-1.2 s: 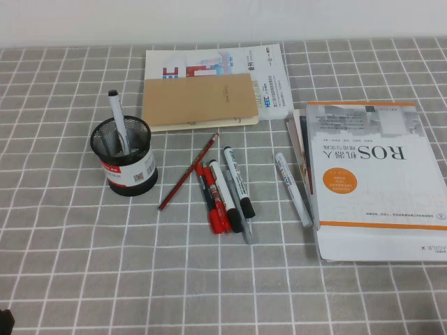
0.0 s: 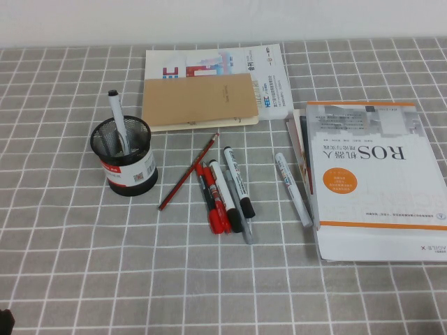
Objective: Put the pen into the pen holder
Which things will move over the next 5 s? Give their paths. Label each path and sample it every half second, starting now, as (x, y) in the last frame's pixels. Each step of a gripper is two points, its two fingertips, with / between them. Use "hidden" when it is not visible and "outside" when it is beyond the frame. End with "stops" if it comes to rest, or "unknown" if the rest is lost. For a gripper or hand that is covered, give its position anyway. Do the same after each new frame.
white paint marker: (293, 190) (293, 190) (293, 190) (293, 190) (293, 190) (293, 190) (293, 190) (290, 191) (270, 179) (228, 116) (175, 124)
robot's right gripper: outside outside outside outside (395, 208)/(395, 208) (301, 166)/(303, 165) (274, 177)/(293, 169) (279, 197)/(297, 189) (258, 185)/(265, 183) (222, 85)/(229, 83) (114, 81)/(121, 77)

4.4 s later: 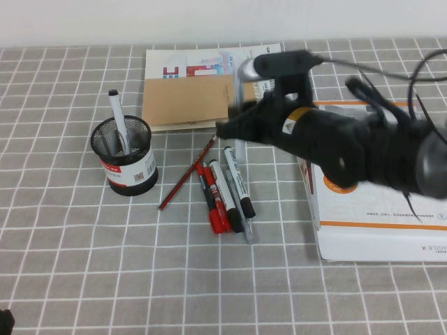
white paint marker: (239, 114) (186, 123) (132, 132) (119, 135) stops
white marker with black end: (122, 133) (118, 135) (115, 136) (110, 140) stops
robot's right gripper: (233, 115)/(240, 114) (124, 74)/(131, 70) (117, 100)/(136, 90) (205, 107)/(206, 106) (338, 170)/(338, 170) outside outside outside outside outside outside

